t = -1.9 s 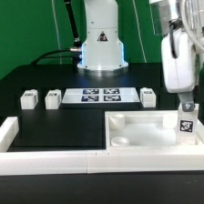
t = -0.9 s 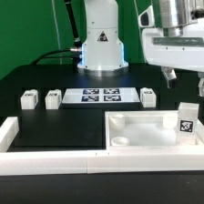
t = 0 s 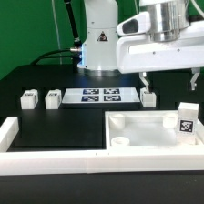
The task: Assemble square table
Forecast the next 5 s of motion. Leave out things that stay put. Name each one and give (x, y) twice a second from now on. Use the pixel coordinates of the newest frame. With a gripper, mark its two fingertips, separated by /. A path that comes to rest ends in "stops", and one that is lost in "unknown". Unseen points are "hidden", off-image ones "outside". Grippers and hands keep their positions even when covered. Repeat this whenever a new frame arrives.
white table leg with tags: (148, 97) (148, 97) (148, 97) (148, 97) (148, 97) (148, 97) (149, 97) (146, 92) (134, 72) (134, 74) (128, 63)
gripper: (156, 91)/(189, 89) (147, 96)/(176, 93) (142, 96)/(170, 94) (140, 97)/(167, 95) (138, 99)/(164, 98) (138, 98)/(164, 98) (144, 98)/(156, 98) (143, 98)/(155, 99) (128, 74)/(141, 74) (127, 74)/(140, 74) (121, 63)/(136, 62)

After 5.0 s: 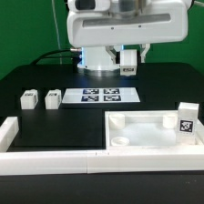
white table leg with tags: (128, 63) (128, 73) (121, 91) (119, 98) (121, 109) (122, 116) (124, 115) (126, 114) (122, 118) (124, 121) (124, 121)
gripper: (121, 63)/(136, 62) (120, 69)/(136, 68) (112, 88)/(130, 87) (110, 89)/(128, 89) (110, 106)/(128, 107) (114, 110)/(132, 111) (117, 106)/(135, 107) (118, 107)/(135, 108) (114, 109)/(132, 111) (114, 113)/(131, 115) (103, 112)/(142, 115)

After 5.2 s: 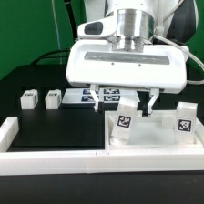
white table leg with tags: (186, 124) (186, 124) (186, 124) (186, 124) (188, 124) (190, 125) stops
gripper: (103, 112)/(142, 115) (96, 108)/(135, 109) (101, 111)/(141, 110) (106, 115)/(134, 115) (111, 115)/(126, 116) (115, 115)/(118, 118) (123, 114)/(124, 119) (114, 114)/(141, 121) (106, 116)/(143, 119) (116, 116)/(131, 119) (128, 116)/(131, 121)

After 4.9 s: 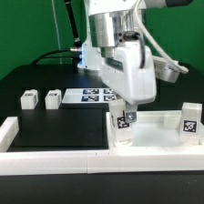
gripper: (124, 116)/(129, 120) (129, 117)/(132, 122) (113, 117)/(143, 123) (98, 119)/(137, 120) (110, 119)/(125, 121) (118, 119)/(124, 124) (119, 118)/(129, 126) (109, 119)/(140, 124) (107, 119)/(141, 118) (111, 119)/(126, 122) (120, 118)/(123, 123)

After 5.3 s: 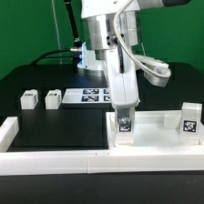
gripper: (121, 118)/(123, 123) (110, 118)/(135, 124) (99, 118)/(138, 120) (110, 119)/(126, 120) (113, 118)/(119, 123) (115, 118)/(114, 124) (120, 113)/(144, 122) (100, 120)/(138, 121) (108, 120)/(125, 121) (111, 120)/(124, 123) (122, 120)/(121, 127)

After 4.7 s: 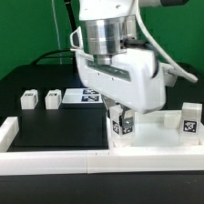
gripper: (115, 120)/(123, 126) (124, 119)/(121, 126) (121, 114)/(135, 126) (112, 119)/(145, 126) (117, 121)/(139, 125) (119, 121)/(131, 126) (125, 122)/(127, 128) (127, 122)/(123, 128) (129, 114)/(124, 125) (130, 102)/(127, 112) (131, 97)/(139, 104)

